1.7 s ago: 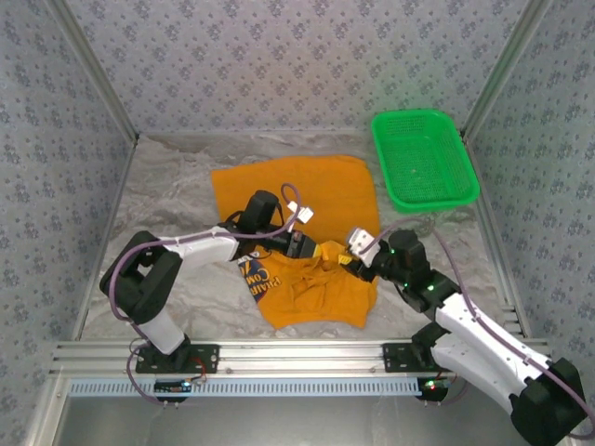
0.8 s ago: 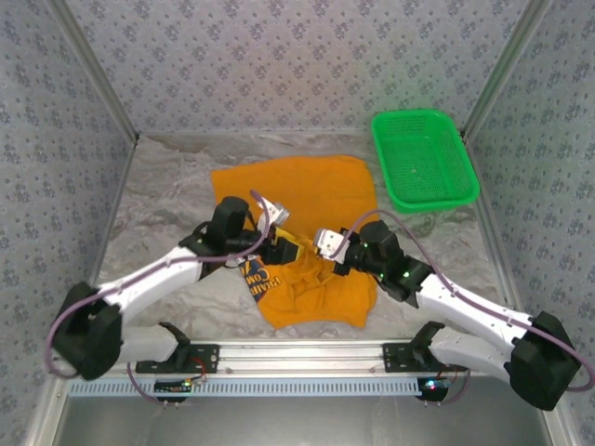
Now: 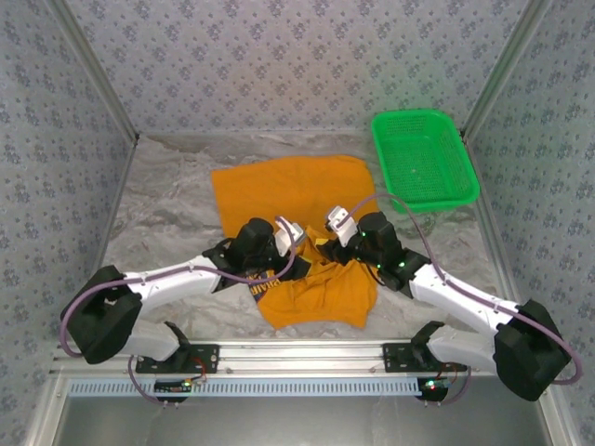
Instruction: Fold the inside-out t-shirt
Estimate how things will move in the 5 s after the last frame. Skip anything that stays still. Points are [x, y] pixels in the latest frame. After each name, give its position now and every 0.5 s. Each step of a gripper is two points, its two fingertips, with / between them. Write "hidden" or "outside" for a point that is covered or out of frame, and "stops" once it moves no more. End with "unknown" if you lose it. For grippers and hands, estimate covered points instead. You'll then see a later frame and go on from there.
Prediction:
robot's left gripper: [300, 250]/[311, 263] [298, 231]/[308, 242] [307, 225]/[313, 232] [303, 221]/[311, 229] [303, 222]/[311, 230] [303, 223]/[312, 232] [307, 219]/[315, 226] [310, 227]/[310, 227] [307, 242]/[307, 242] [305, 250]/[305, 250] [308, 250]/[308, 250]
robot's right gripper: [317, 240]/[328, 228] [330, 232]/[345, 224] [329, 236]/[344, 228] [318, 255]/[331, 241] [323, 234]/[324, 233] [324, 225]/[325, 224] [314, 233]/[315, 232] [328, 229]/[330, 228] [320, 253]/[320, 241] [326, 272]/[321, 262] [319, 258]/[317, 251]

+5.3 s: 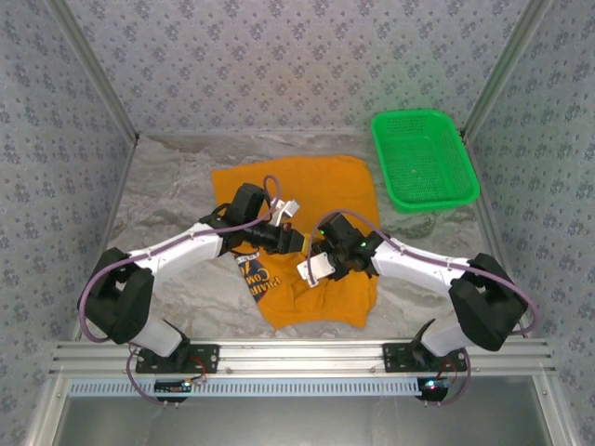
orange t-shirt: [302, 234] [302, 234] [302, 234] [302, 234] [302, 234] [300, 240] stops
robot's left gripper: [309, 249]/[309, 249] [305, 247]/[305, 247] [292, 250]/[293, 250] [292, 266]/[293, 265] [297, 255]/[298, 254] [290, 247]/[291, 247] [297, 265]/[298, 265] [292, 245]/[292, 245] stops
robot's right gripper: [324, 267]/[317, 253] [317, 269]/[317, 269] [315, 289]/[312, 283] [298, 260]/[309, 249] [310, 243]/[325, 235] [298, 240]/[300, 239] [293, 267]/[297, 256] [324, 237]/[335, 227] [317, 227]/[330, 221] [314, 247]/[325, 248] [314, 250]/[315, 250]

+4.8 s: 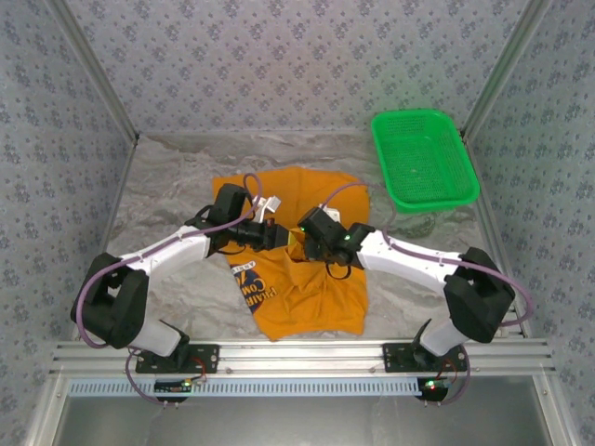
orange t-shirt: [297, 248] [299, 235] [300, 223] [301, 210] [318, 212] [325, 217] [325, 219] [325, 222] [326, 224] [325, 224] [314, 218]
robot's left gripper: [294, 242]/[294, 242] [291, 228]/[291, 228] [292, 191]/[293, 190] [283, 115]/[285, 115] [286, 178]/[292, 180] [280, 244]/[288, 245] [282, 253]/[292, 256] [273, 247]/[286, 246] [282, 256]/[295, 253] [292, 256]/[292, 257] [255, 187]/[255, 187]
robot's right gripper: [311, 247]/[318, 248] [317, 231]/[318, 231] [321, 205]/[322, 205] [334, 151]/[334, 151] [333, 178]/[333, 178] [324, 251]/[324, 252] [318, 264]/[318, 264] [306, 288]/[311, 288] [311, 262]/[325, 260] [330, 183]/[348, 185] [342, 201]/[361, 201]

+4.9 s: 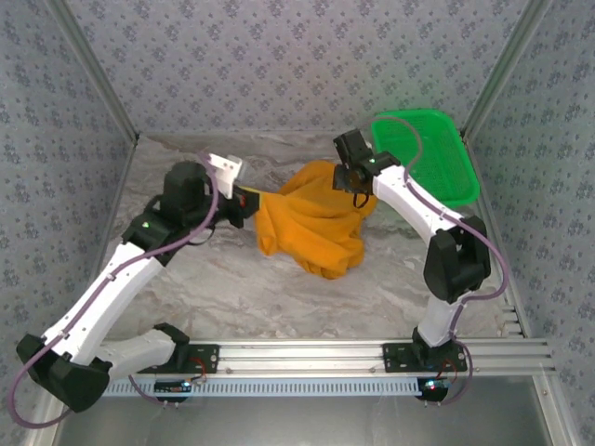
orange t-shirt: [315, 217] [311, 218] [309, 220] [310, 225] [311, 230] [310, 232] [304, 226] [288, 145] [289, 186] [293, 225] [298, 223]
robot's left gripper: [262, 196]/[263, 196] [251, 165]/[251, 165] [241, 223]/[241, 223] [258, 272]/[258, 272] [276, 280]/[276, 280] [282, 280]/[282, 280] [254, 238]/[254, 238] [183, 91]/[183, 91] [218, 198]/[218, 198] [209, 164]/[209, 164] [218, 179]/[218, 179]
robot's right gripper: [341, 182]/[360, 184] [316, 229]/[332, 219] [282, 280]/[283, 272] [276, 212]/[284, 196] [298, 185]/[316, 184] [298, 195]/[308, 196] [305, 180]/[305, 180] [354, 61]/[354, 62] [361, 184]/[361, 184] [367, 131]/[368, 131] [365, 156]/[366, 156]

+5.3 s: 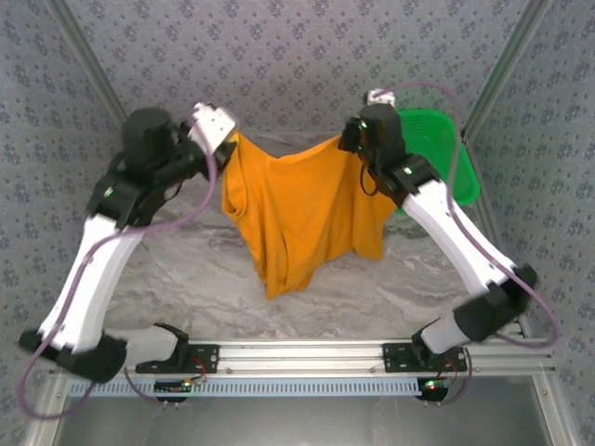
orange t-shirt: [304, 204] [291, 163] [288, 192] [300, 243] [293, 253] [281, 255] [268, 257] [265, 257] [260, 237] [258, 226] [258, 224]
robot's left gripper: [234, 136]/[234, 136] [237, 94]/[237, 94] [205, 126]/[205, 126] [224, 102]/[224, 102] [224, 164]/[233, 165] [240, 232]/[248, 229] [207, 221]/[213, 219] [208, 197]/[215, 194] [202, 186]/[209, 184] [208, 165]/[215, 164] [189, 222]/[198, 217]
robot's right gripper: [356, 121]/[356, 121] [334, 86]/[335, 86] [392, 117]/[393, 118] [336, 117]/[337, 118] [328, 182]/[339, 185] [346, 234]/[357, 235] [308, 267]/[319, 265] [344, 249]/[357, 248] [351, 223]/[352, 223] [357, 201]/[363, 199] [338, 275]/[353, 273]

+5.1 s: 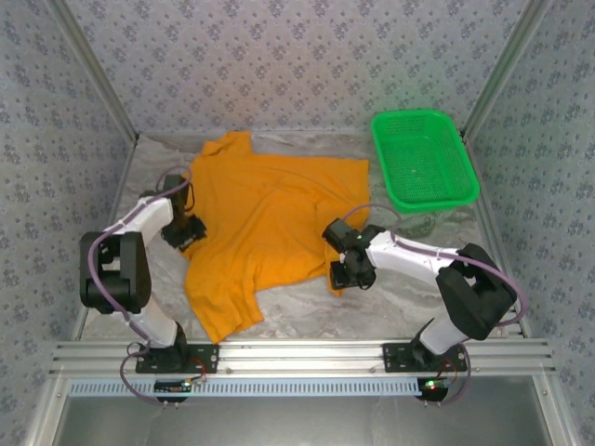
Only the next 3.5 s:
robot's left gripper: [191, 246]/[199, 241] [188, 242]/[188, 242] [182, 241]/[186, 237] [176, 244]/[181, 239] [168, 242]/[172, 237] [186, 253]/[192, 247] [199, 308]/[205, 301] [194, 328]/[204, 314]
robot's right gripper: [338, 285]/[353, 283] [351, 285]/[352, 285] [321, 285]/[338, 281] [320, 290]/[321, 290] [376, 286]/[389, 287] [353, 267]/[371, 267] [349, 277]/[367, 285] [345, 278]/[366, 285]

